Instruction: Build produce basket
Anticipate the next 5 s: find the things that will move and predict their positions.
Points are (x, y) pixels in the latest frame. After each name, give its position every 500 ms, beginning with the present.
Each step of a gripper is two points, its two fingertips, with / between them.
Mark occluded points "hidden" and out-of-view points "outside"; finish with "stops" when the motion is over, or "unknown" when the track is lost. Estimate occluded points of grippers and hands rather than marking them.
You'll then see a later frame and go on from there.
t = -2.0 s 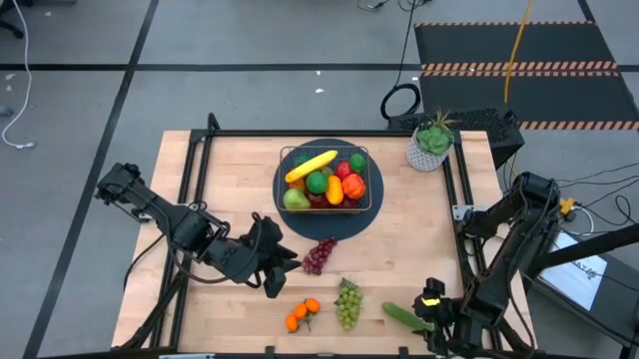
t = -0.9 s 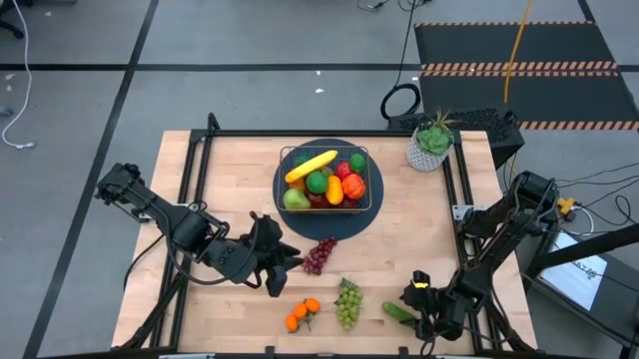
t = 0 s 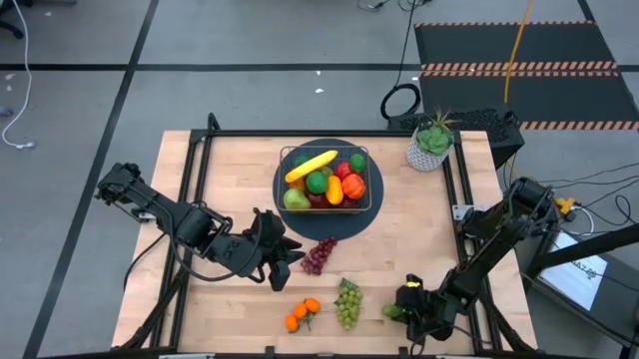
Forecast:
green cucumber: (407, 320) (396, 287) (392, 250) (389, 212) (382, 182) (364, 179) (345, 177) (342, 174) stops
robot's left gripper: (303, 247)/(306, 255) (300, 243)/(304, 250) (305, 218)/(308, 226) (308, 212)/(310, 221) (306, 214)/(309, 222) (296, 218)/(298, 226) (295, 213)/(298, 221) (291, 217)/(294, 224) (283, 226)/(286, 234) (281, 252)/(284, 260) (300, 312)/(302, 330)
robot's right gripper: (393, 320)/(393, 312) (377, 284)/(378, 276) (375, 209)/(375, 206) (381, 163)/(380, 166) (379, 160)/(379, 161) (372, 161)/(375, 158) (343, 157)/(347, 158) (340, 157)/(347, 158) (341, 153)/(350, 153) (361, 155)/(366, 151) (373, 220)/(373, 211)

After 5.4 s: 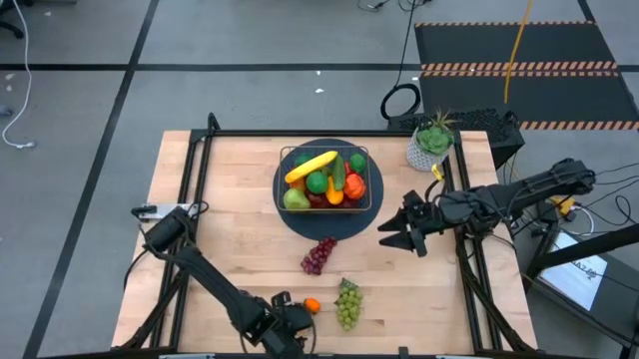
cluster of small oranges: (302, 313) (302, 308) (301, 303) (300, 299) (299, 296) (298, 296) (296, 297) (293, 298) (292, 298) hidden hidden
robot's left gripper: (302, 324)/(306, 341) (299, 316)/(302, 328) (303, 313)/(305, 321) (308, 306)/(311, 314) (313, 302)/(312, 311) (317, 296)/(314, 303) (310, 301)/(306, 308) (310, 303)/(306, 311) (307, 304)/(302, 315) (301, 300)/(295, 313) (296, 297)/(290, 312)
robot's right gripper: (379, 241)/(378, 229) (384, 251)/(381, 239) stops

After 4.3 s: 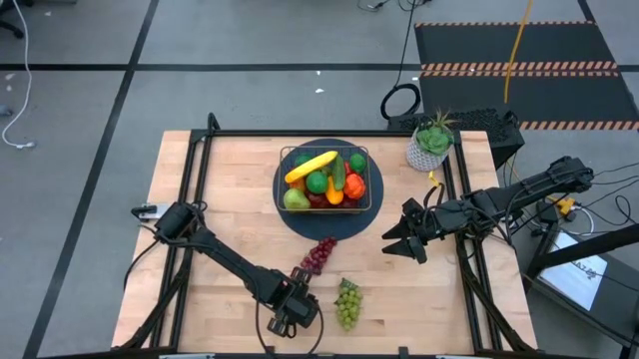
cluster of small oranges: hidden hidden hidden hidden hidden (282, 291) (281, 287) (285, 246) (290, 204) (295, 177) (297, 164)
robot's left gripper: (302, 298)/(295, 313) (299, 299)/(294, 313) (294, 298)/(288, 313) (293, 299)/(288, 314) (293, 293)/(286, 307) (292, 295)/(288, 300) (294, 291)/(294, 291) (300, 262)/(300, 263) (304, 195)/(304, 195) (307, 157)/(307, 157) (306, 144)/(306, 144)
robot's right gripper: (383, 250)/(383, 238) (383, 250)/(383, 238) (383, 250)/(383, 238) (383, 251)/(383, 238) (383, 251)/(383, 238) (383, 251)/(383, 238) (384, 250)/(385, 239) (379, 236)/(383, 227) (375, 222)/(381, 216) (375, 217)/(380, 206) (376, 217)/(379, 205)

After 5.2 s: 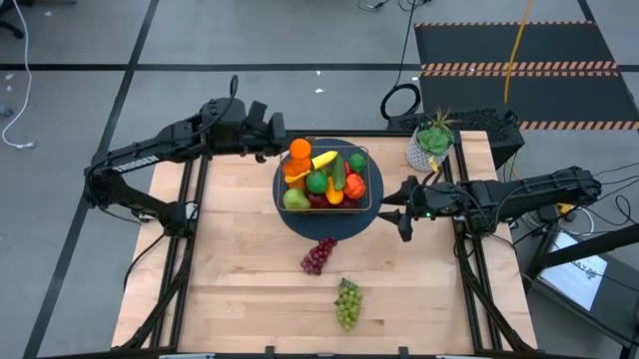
cluster of small oranges: (298, 161) (291, 162) (288, 174) (288, 183) (289, 181) (294, 183) (298, 185) (307, 199) stops
robot's left gripper: (305, 140)/(306, 140) (304, 141)/(304, 141) (302, 155)/(302, 155) (304, 171)/(303, 171) (303, 158)/(303, 159) (307, 155)/(307, 156) (310, 169)/(311, 169) (290, 158)/(298, 164) (261, 197)/(265, 203) (262, 245)/(265, 250) (266, 260)/(269, 265)
robot's right gripper: (376, 214)/(379, 202) (375, 206)/(379, 198) (373, 211)/(377, 210) (369, 231)/(373, 230) (371, 238)/(375, 236) (386, 257)/(390, 252) (397, 245)/(399, 240) (382, 240)/(385, 236) (362, 262)/(367, 259) (354, 284)/(363, 280) (341, 287)/(354, 284)

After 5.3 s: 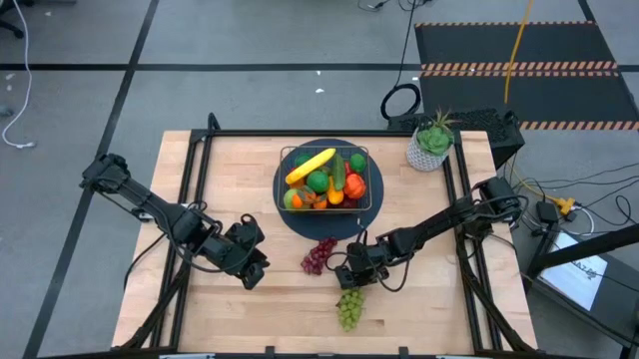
green grape bunch: (349, 306) (347, 304) (336, 275) (341, 226) (366, 173) (377, 155) (377, 154) (367, 173) (370, 182) (373, 178) (363, 182)
robot's left gripper: (267, 259)/(269, 265) (266, 259)/(269, 265) (267, 258)/(270, 263) (270, 251)/(274, 256) (272, 249)/(275, 255) (271, 250)/(275, 255) (273, 245)/(277, 248) (281, 247)/(285, 250) (280, 253)/(284, 257) (280, 252)/(283, 257) (279, 248)/(282, 253)
robot's right gripper: (342, 288)/(352, 287) (337, 289)/(338, 289) (329, 272)/(329, 272) (342, 217)/(342, 217) (373, 166)/(373, 165) (381, 140)/(382, 139) (381, 141)/(381, 140) (375, 155)/(375, 155) (380, 159)/(379, 160) (388, 161)/(387, 161) (369, 163)/(369, 163)

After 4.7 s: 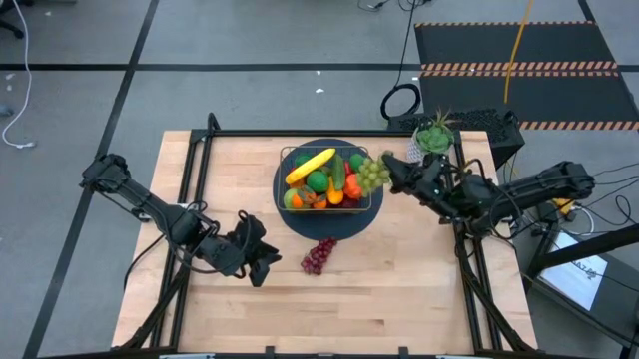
green grape bunch: (372, 175) (357, 187) (357, 190) (354, 192) (346, 189) (345, 187) (346, 188) stops
robot's left gripper: (279, 252)/(282, 258) (279, 242)/(282, 248) (282, 235)/(285, 240) (283, 230)/(287, 235) (285, 230)/(289, 234) (285, 227)/(289, 231) (285, 224)/(289, 228) (284, 224)/(289, 228) (284, 232)/(288, 235) (290, 254)/(293, 259) (297, 281)/(301, 296)
robot's right gripper: (384, 156)/(383, 156) (360, 170)/(360, 170) (353, 176)/(354, 176) (355, 177)/(356, 177) (341, 171)/(342, 171) (337, 169)/(342, 166) (347, 177)/(348, 173) (349, 182)/(349, 181) (352, 166)/(352, 166) (363, 189)/(363, 189) (367, 219)/(367, 218)

